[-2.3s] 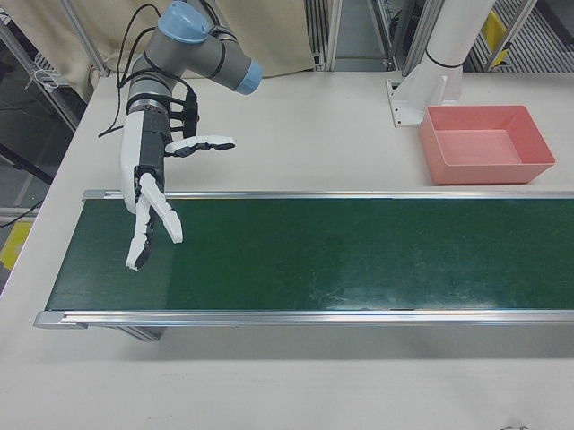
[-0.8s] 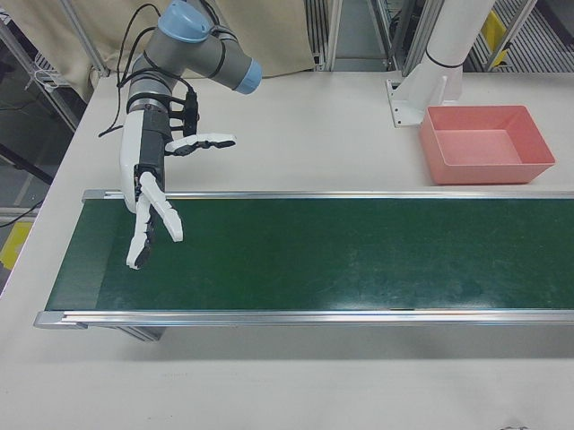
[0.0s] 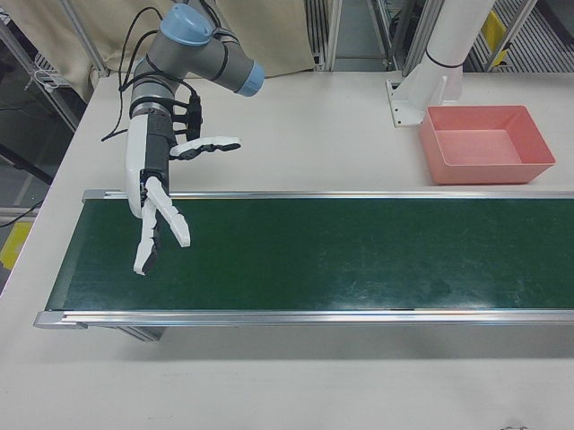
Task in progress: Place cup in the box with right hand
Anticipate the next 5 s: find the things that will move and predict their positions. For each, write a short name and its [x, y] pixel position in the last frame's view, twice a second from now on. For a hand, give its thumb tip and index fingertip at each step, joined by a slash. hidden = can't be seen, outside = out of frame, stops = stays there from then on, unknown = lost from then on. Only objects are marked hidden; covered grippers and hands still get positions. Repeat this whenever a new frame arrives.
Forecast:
white five-fingered robot hand: [240, 143]/[187, 245] [246, 144]/[195, 247] [252, 145]/[203, 248] [257, 146]/[211, 250] [272, 149]/[231, 251] [287, 152]/[253, 252] [302, 157]/[276, 256] [304, 154]/[280, 252] [307, 151]/[284, 248] [307, 148]/[284, 245] [303, 146]/[278, 244]

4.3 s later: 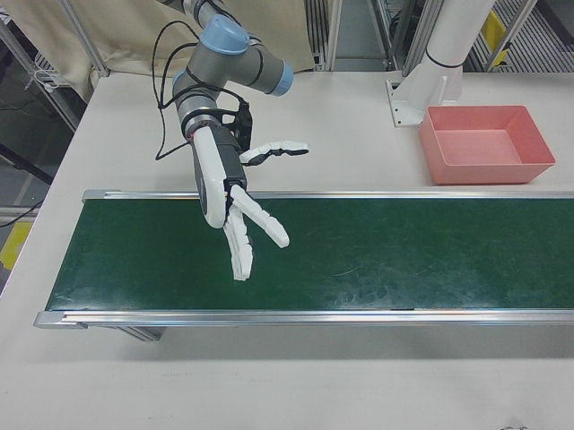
blue plastic cup: hidden hidden hidden hidden hidden hidden hidden [570, 245] [564, 239] [545, 239] [525, 238]
white five-fingered robot hand: [309, 149]/[286, 245] [304, 147]/[280, 244] [300, 145]/[275, 243] [299, 148]/[273, 245] [301, 155]/[277, 251] [304, 161]/[280, 256] [307, 164]/[285, 260] [311, 165]/[290, 262] [315, 165]/[297, 262] [321, 174]/[305, 264] [327, 183]/[313, 266]

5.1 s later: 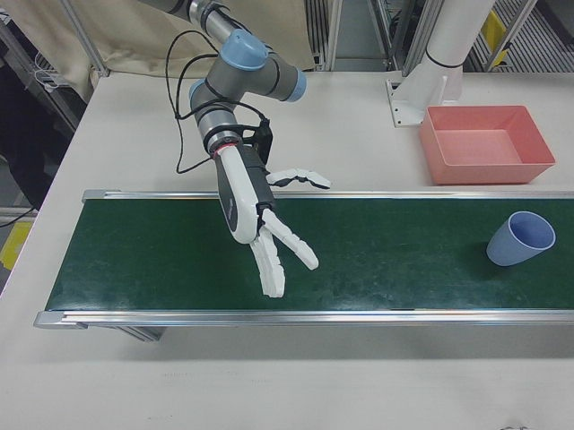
blue plastic cup: [520, 238] [504, 238] [487, 238] [469, 238] [448, 238] [427, 238] [399, 238] [376, 238] [359, 237] [343, 236] [341, 224]
white five-fingered robot hand: [329, 185]/[316, 267] [345, 177]/[340, 261] [361, 169]/[364, 255] [374, 165]/[382, 251] [376, 173]/[375, 258] [376, 182]/[369, 265] [371, 188]/[361, 272] [367, 193]/[355, 276] [362, 200]/[353, 276] [356, 208]/[351, 273] [358, 205]/[361, 259]

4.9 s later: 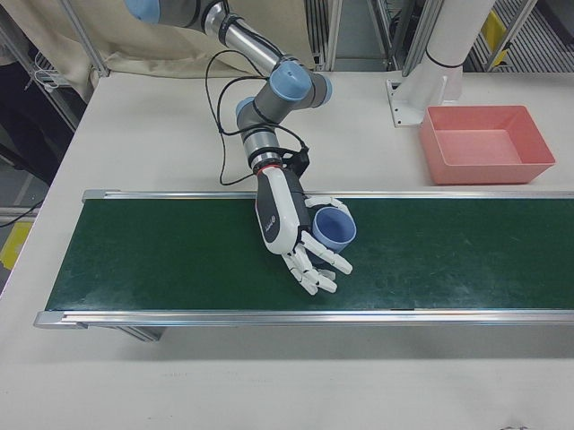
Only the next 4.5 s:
blue plastic cup: [331, 235] [379, 184] [428, 133] [476, 81] [487, 48] [489, 41] [485, 54] [481, 67] [487, 92] [500, 126]
white five-fingered robot hand: [351, 215]/[350, 271] [389, 164]/[408, 213] [428, 113]/[466, 156] [467, 63]/[524, 99] [482, 34]/[525, 62] [489, 30]/[524, 54] [489, 44]/[524, 66] [489, 58]/[523, 79] [485, 64]/[522, 87] [478, 64]/[521, 91]

